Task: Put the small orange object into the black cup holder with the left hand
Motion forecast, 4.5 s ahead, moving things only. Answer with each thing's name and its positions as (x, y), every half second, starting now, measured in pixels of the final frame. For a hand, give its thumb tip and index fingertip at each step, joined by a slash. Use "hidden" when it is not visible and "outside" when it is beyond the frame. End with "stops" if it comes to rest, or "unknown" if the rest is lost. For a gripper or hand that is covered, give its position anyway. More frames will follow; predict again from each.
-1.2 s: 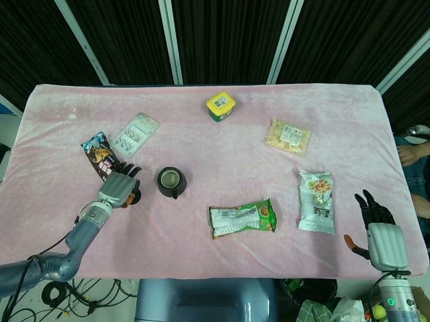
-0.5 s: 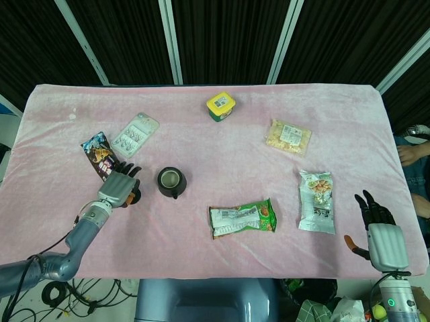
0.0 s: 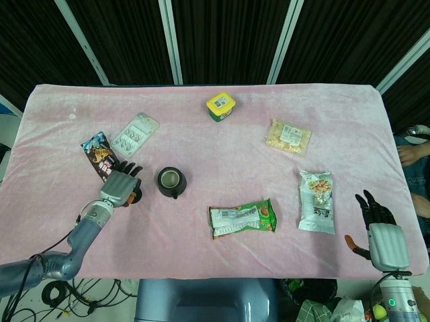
black teapot lid with orange knob: (132, 195) (135, 188) (149, 175) (163, 172) (171, 177) stops
left robot hand: (134, 193)/(138, 186) (136, 186)/(139, 179) (150, 174)/(153, 166) (165, 171)/(168, 163) (172, 175)/(176, 167) (170, 177)/(174, 169) (170, 178)/(174, 170) (170, 178)/(177, 159) (148, 180)/(160, 145) (103, 201)/(113, 167)

